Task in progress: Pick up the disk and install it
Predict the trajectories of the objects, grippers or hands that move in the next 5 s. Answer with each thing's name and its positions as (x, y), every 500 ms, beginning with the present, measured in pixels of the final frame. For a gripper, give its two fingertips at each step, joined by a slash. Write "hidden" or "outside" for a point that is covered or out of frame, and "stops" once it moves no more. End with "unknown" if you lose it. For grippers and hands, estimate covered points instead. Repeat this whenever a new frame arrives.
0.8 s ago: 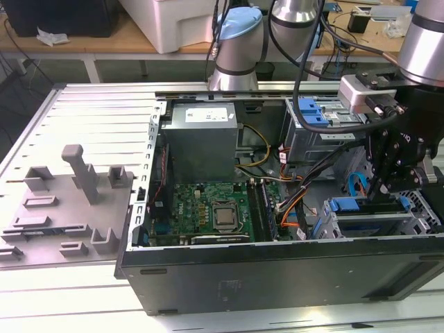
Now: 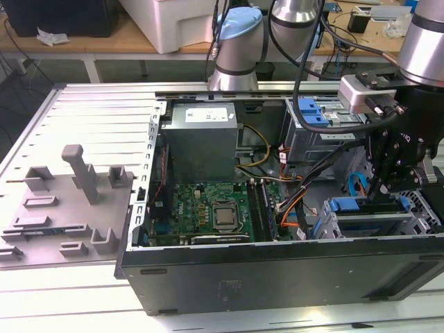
gripper: (377, 193)/(379, 196) (376, 193)/(378, 196) (374, 193)/(376, 197) (370, 188)/(379, 202) (371, 188)/(380, 201) (374, 183)/(383, 196) (376, 180)/(385, 193) (376, 180)/(382, 189) (378, 183)/(378, 184) stops

